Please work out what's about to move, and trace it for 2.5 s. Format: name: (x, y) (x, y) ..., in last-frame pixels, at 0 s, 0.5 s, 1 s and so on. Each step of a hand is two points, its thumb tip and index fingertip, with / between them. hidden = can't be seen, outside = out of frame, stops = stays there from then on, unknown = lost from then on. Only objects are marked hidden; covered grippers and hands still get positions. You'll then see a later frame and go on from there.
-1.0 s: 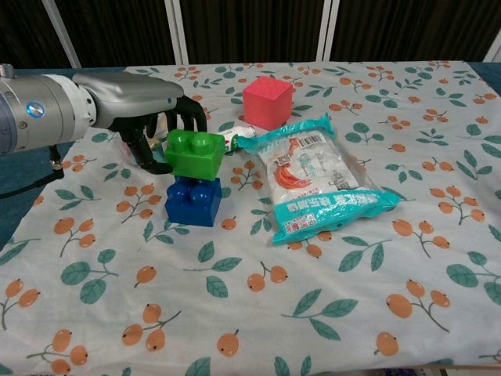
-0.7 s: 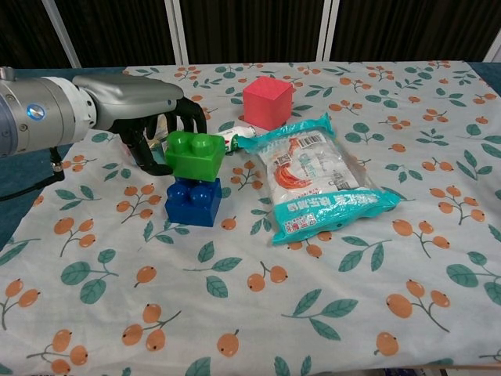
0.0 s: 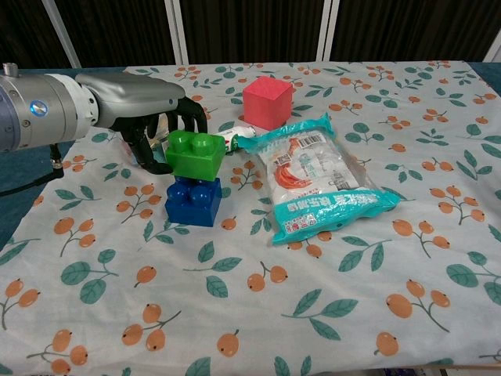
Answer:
green toy building block: (195, 155) (196, 161) (196, 168) stops
five-fingered robot hand: (171, 169)/(204, 136) (171, 175)/(204, 142) (171, 183)/(205, 150) (171, 183)/(206, 151) (168, 189)/(207, 148) (163, 199)/(217, 127)

